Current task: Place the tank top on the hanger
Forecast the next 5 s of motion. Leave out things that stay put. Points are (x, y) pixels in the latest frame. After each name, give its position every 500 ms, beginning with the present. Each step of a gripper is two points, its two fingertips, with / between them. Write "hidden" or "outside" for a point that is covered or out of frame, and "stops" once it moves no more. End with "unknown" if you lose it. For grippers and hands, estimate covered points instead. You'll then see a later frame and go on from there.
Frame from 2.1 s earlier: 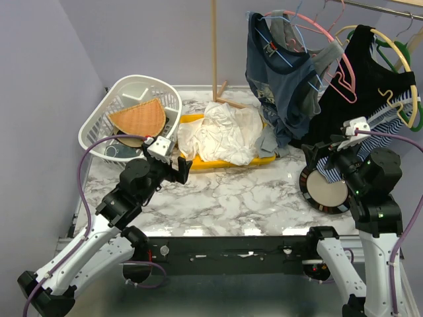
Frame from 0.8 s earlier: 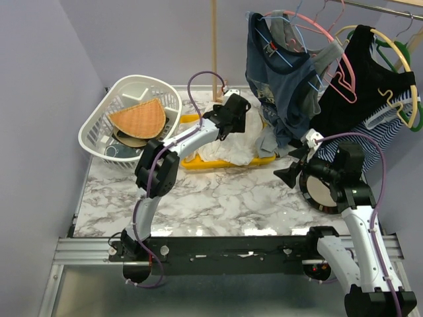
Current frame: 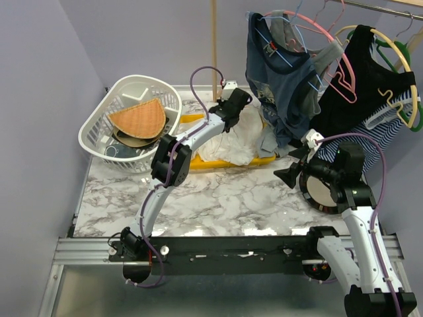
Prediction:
white tank top: (221, 134) (221, 133) (225, 107) (232, 101) (233, 140) (230, 203) (230, 207) (230, 207) (230, 207) (230, 207) (232, 205)
robot's left gripper: (224, 114)/(225, 114) (222, 105)/(222, 105) (226, 49)/(226, 49) (228, 10)/(228, 10) (234, 69)/(234, 69) (209, 170)/(225, 175) (184, 179)/(203, 182) (178, 205)/(193, 200) (164, 207)/(178, 198) (160, 209)/(174, 198) (179, 200)/(192, 198)
robot's right gripper: (275, 171)/(289, 153) (275, 171)/(289, 153) (275, 171)/(289, 153) (275, 171)/(289, 153) (276, 170)/(290, 153) (272, 193)/(275, 171) (261, 230)/(247, 207) (210, 210)/(204, 195) (201, 211)/(199, 201) (203, 205)/(202, 203) (212, 181)/(212, 181)

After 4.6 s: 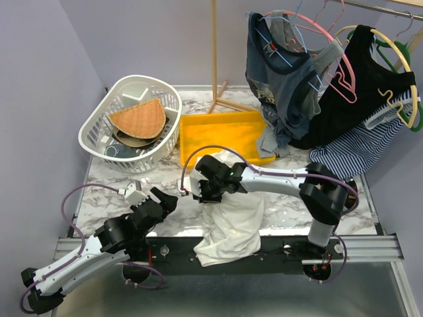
white tank top: (230, 207) (233, 204) (236, 200) (238, 197) (238, 197) (238, 187) (242, 156) (254, 156) (245, 193) (243, 197) (243, 197)
robot's left gripper: (162, 207)/(175, 198) (188, 201)/(203, 202) (216, 207)/(229, 215) (212, 208)/(226, 216) (221, 211)/(228, 216) (220, 199)/(220, 199) (198, 102)/(198, 102) (213, 80)/(213, 80) (215, 166)/(215, 166) (200, 149)/(219, 158) (187, 155)/(206, 168)
robot's right gripper: (204, 202)/(204, 202) (225, 166)/(225, 166) (258, 142)/(258, 142) (262, 140)/(262, 140) (265, 142)/(265, 142) (270, 137)/(270, 137) (326, 97)/(326, 97) (337, 101)/(337, 101) (278, 162)/(278, 162) (277, 154)/(291, 133) (335, 84)/(362, 70)

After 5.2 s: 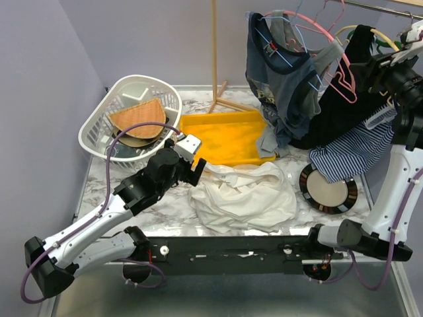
thin pink wire hanger: (329, 50) (329, 50) (329, 50) (326, 51) (325, 52) (326, 52) (327, 52) (340, 45) (345, 50) (353, 58) (347, 81)
robot's right gripper: (351, 64)/(371, 57) (365, 46)/(373, 44) (353, 61)/(358, 59) (342, 70)/(353, 65) (335, 74)/(347, 69) (328, 75)/(339, 70) (331, 73)/(331, 73) (346, 65)/(346, 65) (351, 73)/(351, 73) (362, 94)/(362, 94) (362, 124)/(362, 124)

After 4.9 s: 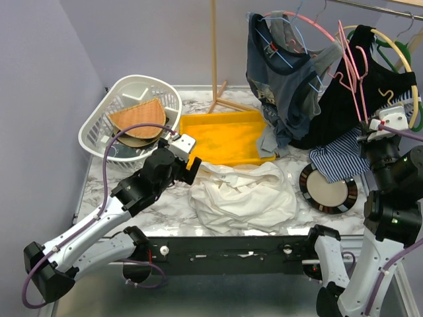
thin pink wire hanger: (355, 75) (293, 123) (256, 172) (247, 188) (246, 186) (249, 184) (262, 184) (271, 178) (268, 176) (263, 168) (252, 164)
robot's left gripper: (175, 153)/(196, 165) (181, 155)/(199, 173) (204, 169)/(213, 192) (216, 187)/(218, 201) (221, 196)/(221, 196) (224, 197)/(224, 197) (204, 161)/(217, 179) (187, 162)/(203, 174) (195, 169)/(195, 169) (206, 170)/(206, 170) (222, 162)/(222, 162)
robot's right gripper: (365, 120)/(365, 120) (318, 152)/(318, 152) (282, 182)/(282, 182) (269, 193)/(269, 193) (267, 200)/(264, 186) (248, 191)/(245, 185) (255, 185)/(255, 185) (265, 175)/(265, 175) (263, 172)/(263, 172) (256, 164)/(256, 164) (245, 159)/(245, 159)

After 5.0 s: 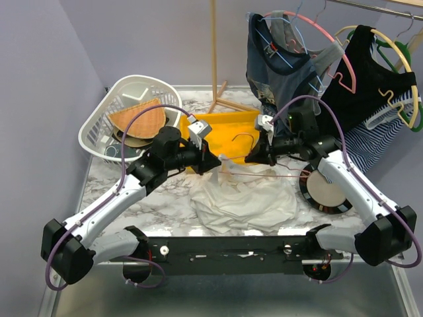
thin pink wire hanger: (252, 164) (246, 170) (250, 177) (242, 173) (230, 162) (224, 152) (223, 148) (228, 153) (235, 164) (235, 162) (233, 160)
robot's left gripper: (222, 162)/(222, 162) (206, 146)/(220, 164) (209, 166)/(215, 188) (222, 187)/(222, 187) (208, 175)/(208, 175) (203, 164)/(203, 164) (203, 164)/(203, 164) (208, 170)/(208, 170) (211, 178)/(211, 178) (210, 176)/(210, 176) (209, 173)/(209, 173)
robot's right gripper: (245, 159)/(245, 159) (245, 169)/(245, 169) (247, 178)/(247, 178) (246, 180)/(246, 180) (268, 157)/(276, 139) (265, 163)/(274, 158) (269, 165)/(271, 164) (274, 158)/(274, 158) (289, 142)/(289, 142) stops

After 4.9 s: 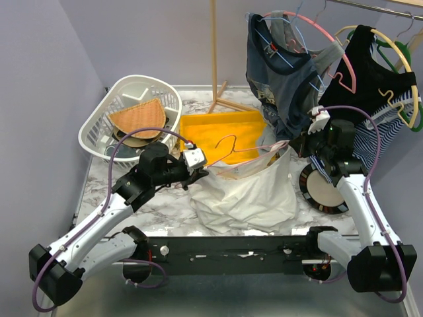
white tank top: (246, 192) (246, 192) (245, 194) (244, 196) (243, 198) (243, 198) (244, 192) (243, 181) (242, 170) (249, 152) (260, 126)
thin pink wire hanger: (232, 159) (235, 161) (237, 166) (239, 172) (241, 176) (243, 172) (249, 158) (256, 135) (263, 112) (279, 83) (300, 57)
robot's left gripper: (209, 172)/(209, 172) (211, 174)/(211, 174) (213, 175)/(213, 175) (216, 179)/(216, 179) (217, 186)/(217, 186) (217, 183)/(217, 186) (198, 128)/(213, 152) (213, 143)/(228, 165) (261, 156)/(277, 172) (278, 149)/(296, 172) (206, 141)/(227, 156)
robot's right gripper: (290, 142)/(290, 142) (287, 143)/(287, 143) (264, 144)/(268, 134) (278, 168)/(283, 139) (276, 183)/(272, 157) (268, 173)/(268, 173) (274, 164)/(274, 164) (280, 138)/(280, 138) (286, 124)/(286, 124) (296, 107)/(296, 107) (325, 72)/(325, 72)

